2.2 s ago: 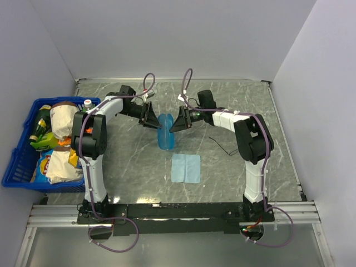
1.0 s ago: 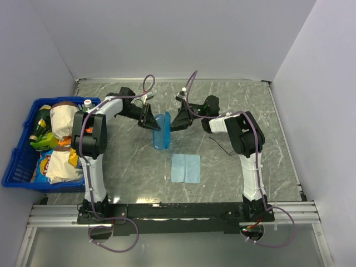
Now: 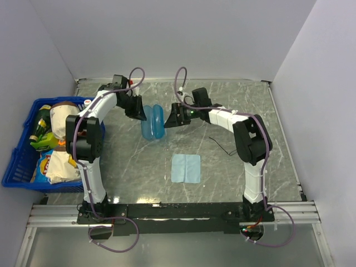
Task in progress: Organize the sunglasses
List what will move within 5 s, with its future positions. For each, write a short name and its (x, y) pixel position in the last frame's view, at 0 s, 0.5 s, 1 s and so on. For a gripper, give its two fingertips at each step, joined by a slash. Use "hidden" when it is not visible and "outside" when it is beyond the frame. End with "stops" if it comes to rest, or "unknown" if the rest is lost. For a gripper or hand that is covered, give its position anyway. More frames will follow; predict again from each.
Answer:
blue translucent glasses case: (152, 122) (154, 124) (155, 125) (157, 126) (160, 124) (163, 123) (165, 124) (165, 122) (163, 118) (166, 122) (172, 124)
robot's left gripper: (145, 120)/(146, 119) (147, 121)/(148, 121) (148, 121)/(149, 121) (150, 123)/(151, 123) (152, 121)/(153, 121) (156, 121)/(156, 120) (157, 121)/(158, 121) (158, 124)/(159, 123) (156, 118)/(157, 117) (156, 124)/(159, 122) (160, 129)/(165, 124)
robot's right gripper: (165, 126)/(172, 125) (164, 128)/(172, 127) (162, 129)/(168, 128) (162, 129)/(167, 128) (168, 127)/(172, 126) (168, 125)/(170, 124) (169, 125)/(169, 125) (169, 122)/(172, 123) (177, 114)/(188, 110) (179, 113)/(192, 107) (180, 114)/(193, 108)

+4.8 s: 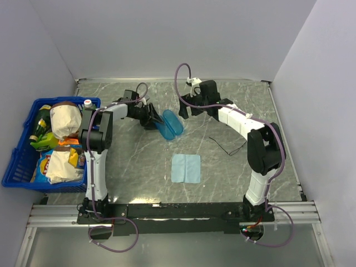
blue translucent glasses case: (169, 125) (178, 124) (179, 124) (176, 124) (177, 122) stops
light blue cleaning cloth: (186, 169) (186, 169) (186, 169) (186, 169) (186, 169) (186, 169) (186, 169) (186, 169) (185, 169) (183, 163) (181, 158)
robot's left gripper: (159, 128)/(164, 123) (169, 134)/(175, 128) (166, 128)/(172, 122) (145, 124)/(151, 118) (143, 131)/(149, 126) (145, 133)/(151, 130) (144, 137)/(150, 137) (140, 135)/(147, 136) stops
robot's right gripper: (180, 114)/(193, 108) (179, 121)/(191, 115) (186, 126)/(197, 122) (186, 137)/(195, 135) (184, 126)/(191, 124) (184, 123)/(192, 120) (189, 159)/(194, 148) (183, 169)/(185, 152) (179, 167)/(181, 149) (175, 161)/(177, 144) (182, 149)/(188, 133)

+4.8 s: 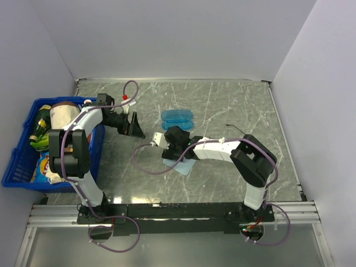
light blue cleaning cloth: (181, 158) (181, 158) (181, 159) (179, 162) (179, 163) (179, 160) (180, 158) (183, 155) (185, 153) stops
robot's right gripper: (178, 152)/(182, 136) (187, 148)/(193, 131) (191, 158)/(194, 141) (184, 169)/(185, 151) (187, 160)/(189, 143) (184, 153)/(188, 137) (184, 146)/(189, 130) (194, 141)/(200, 126) (193, 148)/(199, 132) (189, 144)/(195, 128) (185, 160)/(187, 142)

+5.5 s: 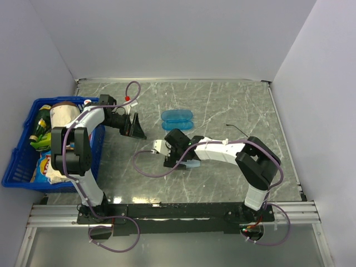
robot's left gripper: (139, 137)/(146, 138) (140, 138)/(148, 139) (156, 143)/(164, 145) (164, 143)/(171, 145) (169, 146)/(174, 147) (170, 146)/(174, 147) (167, 143)/(172, 145) stops
robot's right gripper: (179, 163)/(181, 146) (190, 144)/(197, 129) (194, 146)/(199, 138) (194, 145)/(199, 140) (194, 143)/(199, 139) (194, 146)/(199, 142) (193, 146)/(199, 143) (192, 145)/(198, 143) stops

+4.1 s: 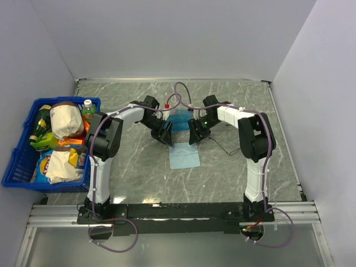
robot's left gripper: (167, 144)/(172, 146) (167, 144)/(172, 146) (167, 144)/(172, 146) (167, 144)/(172, 146) (169, 145)/(174, 147) (172, 147)/(177, 148) (172, 147)/(173, 147) (173, 147)/(173, 147) (173, 147)/(173, 147) (170, 145)/(170, 145) (169, 143)/(169, 143)

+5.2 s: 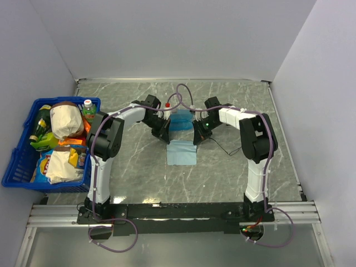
robot's left gripper: (169, 143)/(169, 143) (169, 144)/(169, 144) (169, 145)/(169, 145) (169, 145)/(169, 145) (169, 146)/(169, 146) (169, 146)/(169, 146) (169, 148)/(169, 148) (169, 149)/(169, 149) (170, 150)/(170, 150) stops
robot's right gripper: (194, 144)/(194, 144) (193, 143)/(193, 143) (193, 143)/(193, 143) (192, 144)/(192, 144) (192, 144)/(192, 144) (192, 145)/(192, 145) (191, 148)/(191, 148) (191, 148)/(191, 148) (191, 149)/(191, 149) (191, 150)/(191, 150) (190, 152)/(191, 151)

